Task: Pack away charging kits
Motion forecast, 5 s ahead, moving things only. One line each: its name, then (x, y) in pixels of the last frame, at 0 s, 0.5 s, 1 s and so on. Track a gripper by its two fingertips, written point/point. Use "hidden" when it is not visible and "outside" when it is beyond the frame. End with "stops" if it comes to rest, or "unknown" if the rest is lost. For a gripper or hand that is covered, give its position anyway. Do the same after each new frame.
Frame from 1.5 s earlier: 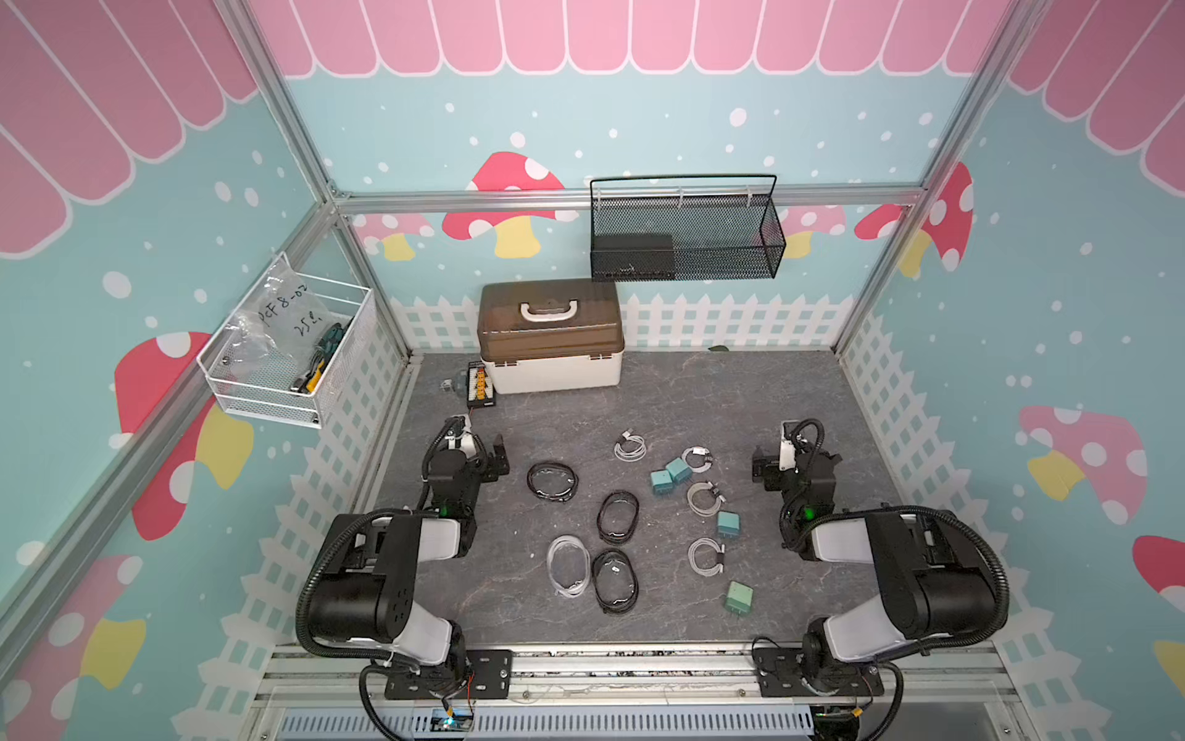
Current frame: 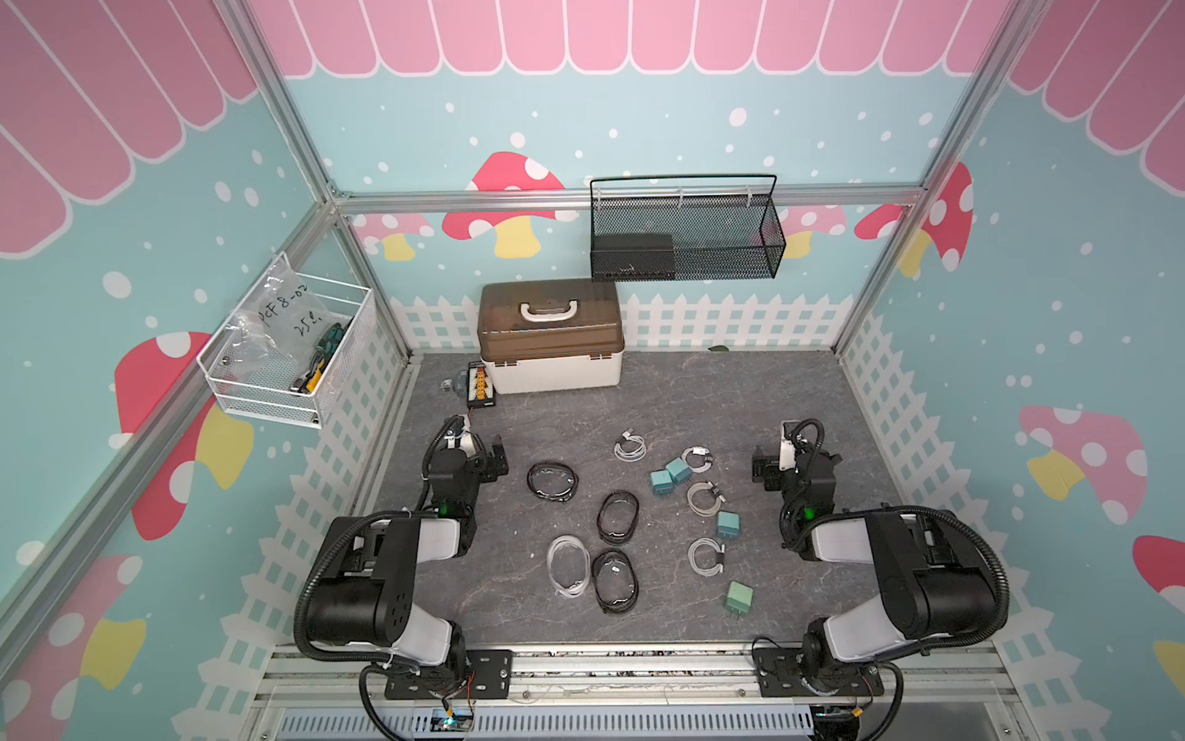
left gripper: (476, 437)/(500, 437) (500, 450)/(521, 451) (524, 463)/(542, 466) (548, 476)/(563, 480) (556, 467)/(572, 471) (563, 460)/(579, 463) (563, 463)/(577, 467) (563, 472)/(574, 476) (561, 478)/(572, 480) (552, 495)/(563, 493) (546, 485)/(561, 484)
right gripper: (757, 448)/(779, 445) (730, 448)/(747, 442) (703, 448)/(715, 438) (676, 448)/(683, 435) (684, 457)/(692, 446) (690, 463)/(700, 454) (688, 466)/(697, 456) (683, 469)/(693, 459) (659, 454)/(667, 443) (628, 450)/(639, 446) (626, 461)/(637, 458)

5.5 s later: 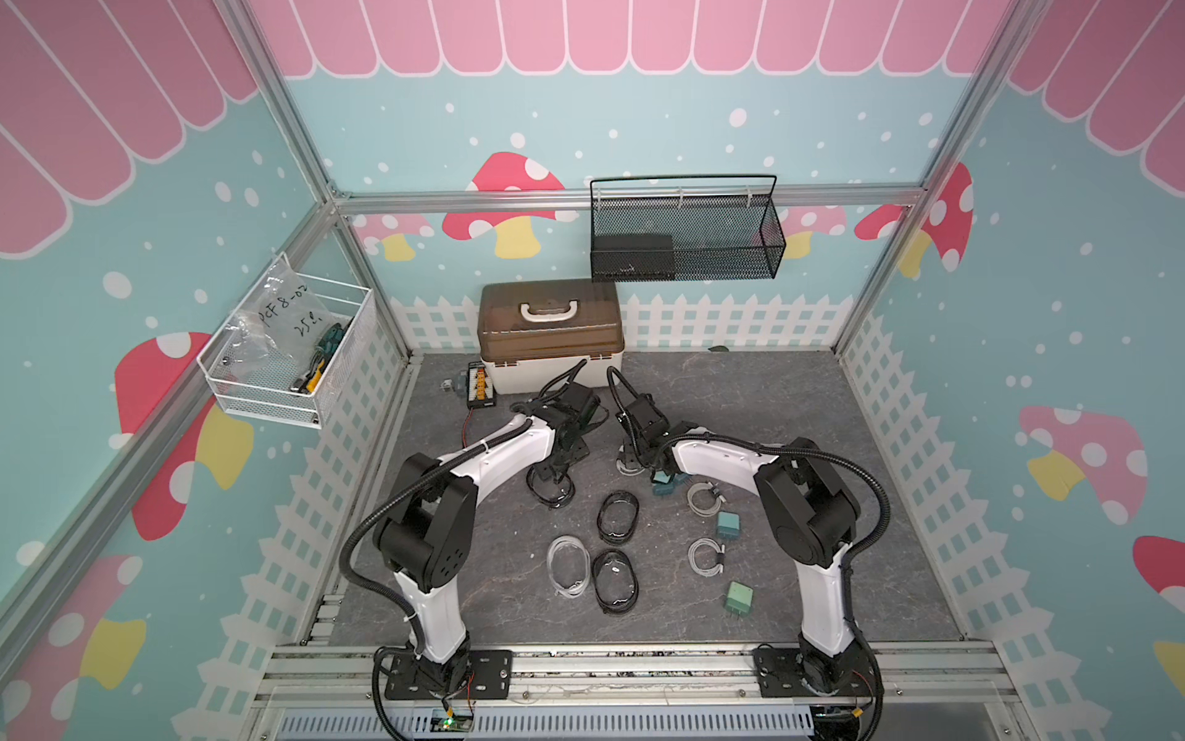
clear oval case with black zipper rim: (550, 485) (548, 487) (556, 483) (565, 478) (567, 476) (572, 472) (581, 467) (586, 466) (594, 471) (604, 471) (605, 471)
coiled white cable: (631, 461) (631, 461) (631, 461) (631, 461) (631, 461) (628, 461) (629, 456) (621, 460) (617, 463) (609, 471) (609, 472)
left gripper: (552, 472)/(565, 472) (556, 472)/(568, 474) (560, 471)/(572, 472) (565, 471)/(576, 471) (563, 471)/(574, 471) (568, 472)/(578, 471) (579, 467)/(587, 464) (586, 466)/(593, 463) (596, 467)/(604, 463) (607, 463)/(611, 456) (609, 461)/(613, 454)
right gripper: (629, 461)/(641, 459) (631, 461)/(643, 459) (630, 461)/(642, 459) (629, 461)/(641, 459) (629, 461)/(639, 459) (628, 461)/(635, 458) (628, 459)/(632, 452) (621, 463)/(625, 455) (617, 465)/(620, 458) stops

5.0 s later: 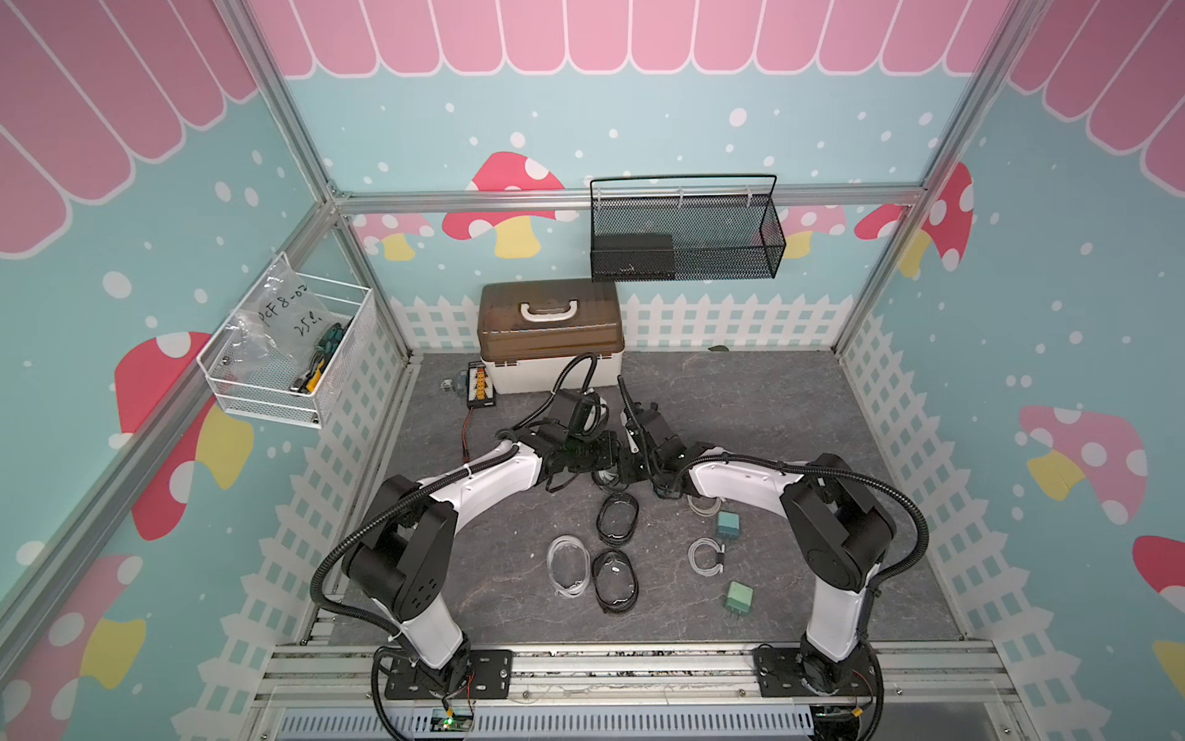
right gripper: (613, 472)/(617, 465) (627, 481)/(631, 470) (641, 490)/(646, 476) (650, 495)/(657, 480) (648, 489)/(655, 478) (643, 489)/(647, 474) (625, 482)/(628, 469) (617, 481)/(620, 468) (611, 480)/(614, 467) stops

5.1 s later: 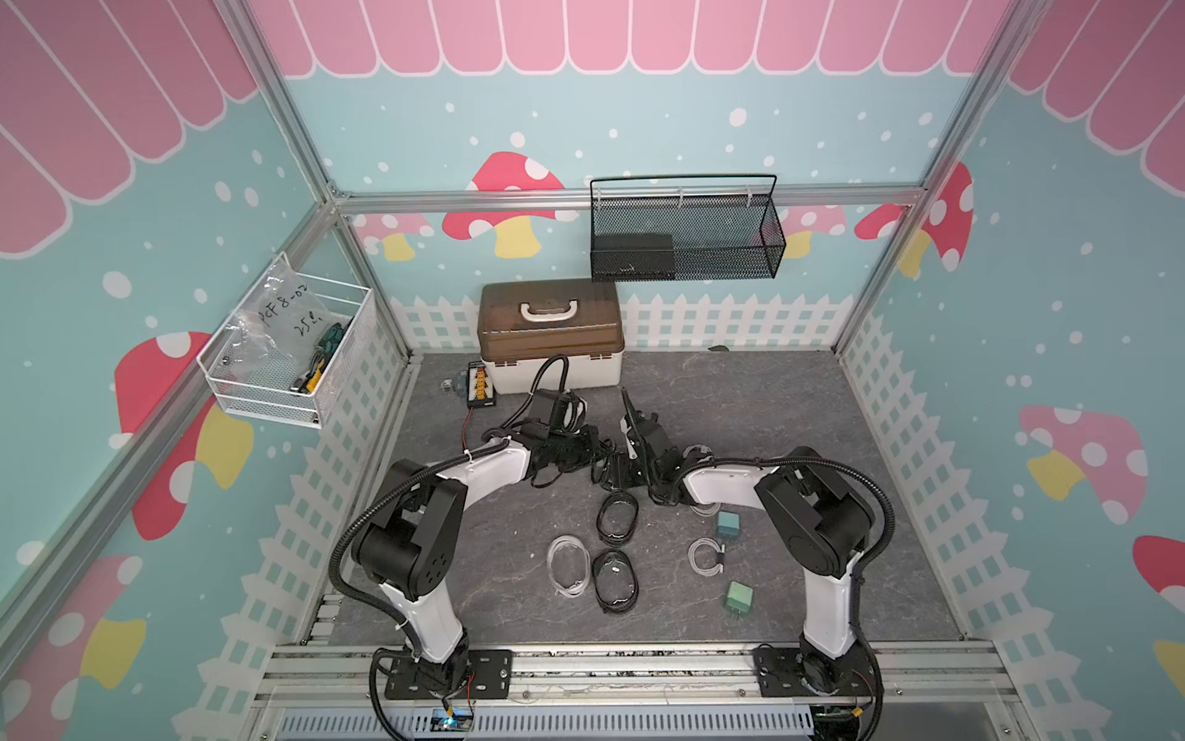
left gripper: (602, 458)/(607, 450) (605, 458)/(610, 450) (605, 458)/(611, 450) (604, 458)/(611, 449) (591, 459)/(598, 445) (574, 461)/(582, 449) (586, 466)/(592, 456) (595, 467)/(599, 458) stops
right gripper: (605, 478)/(609, 465) (626, 468)/(629, 451) (626, 471)/(628, 454) (621, 469)/(623, 452) (630, 462)/(631, 443) (620, 467)/(622, 450) (619, 473)/(621, 458) stops

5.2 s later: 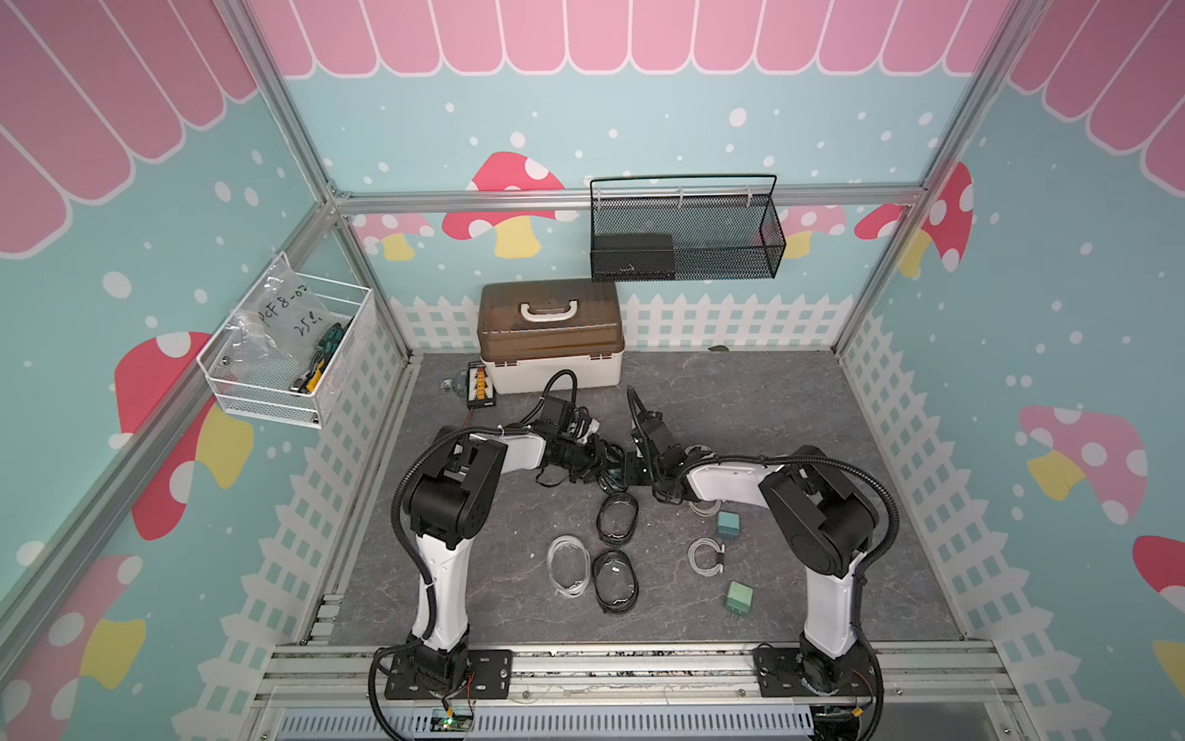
clear oval case with black zipper rim: (615, 469) (604, 457) (592, 444) (579, 431) (564, 368) (574, 360) (573, 355) stops
coiled white cable: (615, 469) (604, 459) (592, 448) (579, 437) (565, 373) (575, 363) (572, 357) stops
teal charger cube: (613, 472) (603, 462) (592, 450) (581, 439) (567, 377) (575, 369) (573, 364) stops
left gripper: (604, 467)/(607, 459) (594, 461)/(596, 451) (583, 455)/(582, 442) (572, 449)/(568, 433) (564, 388)/(569, 361) (578, 381)/(584, 353) (576, 378)/(584, 348) stops
right gripper: (622, 474)/(624, 463) (631, 474)/(628, 456) (642, 473)/(633, 447) (652, 472)/(638, 438) (611, 465)/(638, 436) (579, 446)/(601, 419) (566, 424)/(583, 399) (564, 416)/(576, 393) (564, 412)/(573, 393) (565, 406)/(572, 394) (573, 412)/(580, 404)

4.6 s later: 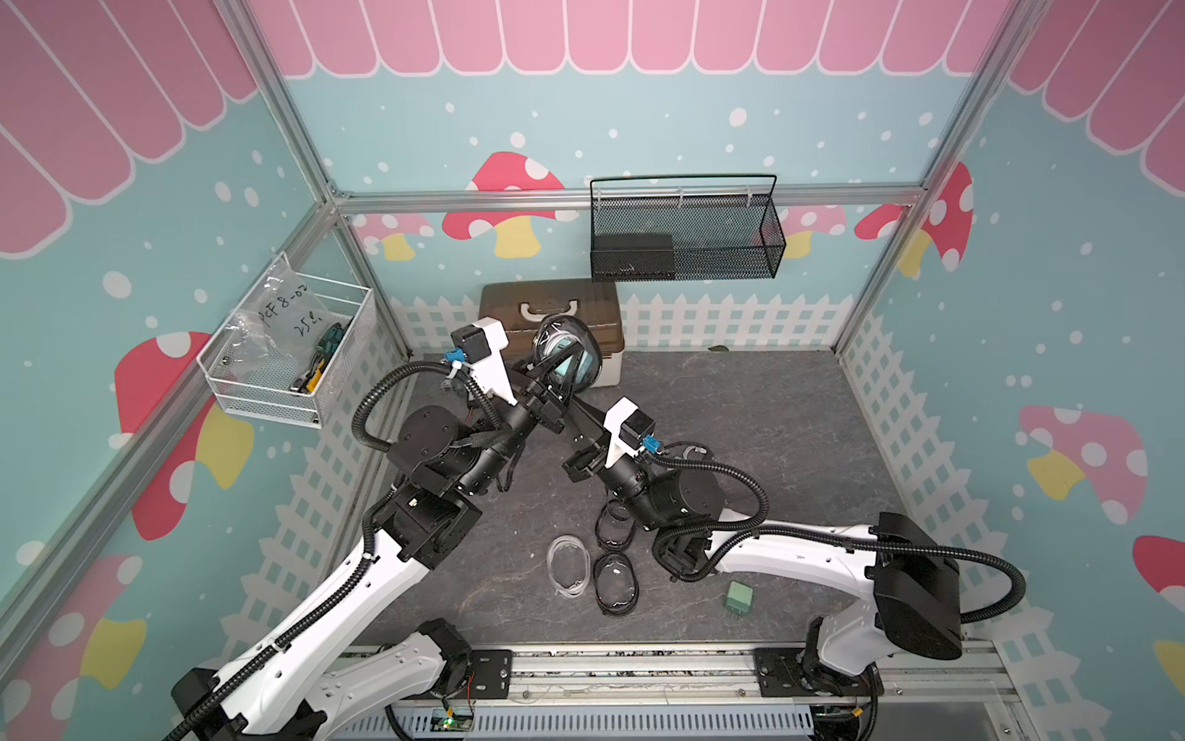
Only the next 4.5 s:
clear oval case with black zipper rim: (567, 354) (565, 355) (560, 355) (555, 355) (549, 354) (542, 350) (539, 349) (538, 355) (547, 359) (555, 358)
coiled white cable: (567, 356) (563, 357) (558, 357) (553, 356) (547, 356) (540, 351) (537, 351) (538, 357) (546, 360) (553, 360)
teal charger cube: (568, 365) (564, 366) (559, 366) (554, 366) (549, 365) (542, 361) (539, 360) (538, 365) (547, 369) (555, 371)
left gripper: (568, 378)/(578, 346) (567, 378)/(575, 348) (563, 374)/(569, 347) (559, 370)/(562, 345) (554, 366)/(555, 343) (549, 359)/(546, 337) (547, 357)/(542, 336) (546, 363)/(542, 342) (553, 369)/(554, 347) (559, 372)/(564, 348)
right gripper: (565, 406)/(572, 395) (574, 413)/(581, 405) (570, 411)/(577, 403) (562, 407)/(569, 396) (555, 403)/(561, 390) (547, 397)/(553, 387) (543, 395)/(549, 387) (552, 404)/(558, 397) (552, 425)/(562, 408) (549, 426)/(563, 403)

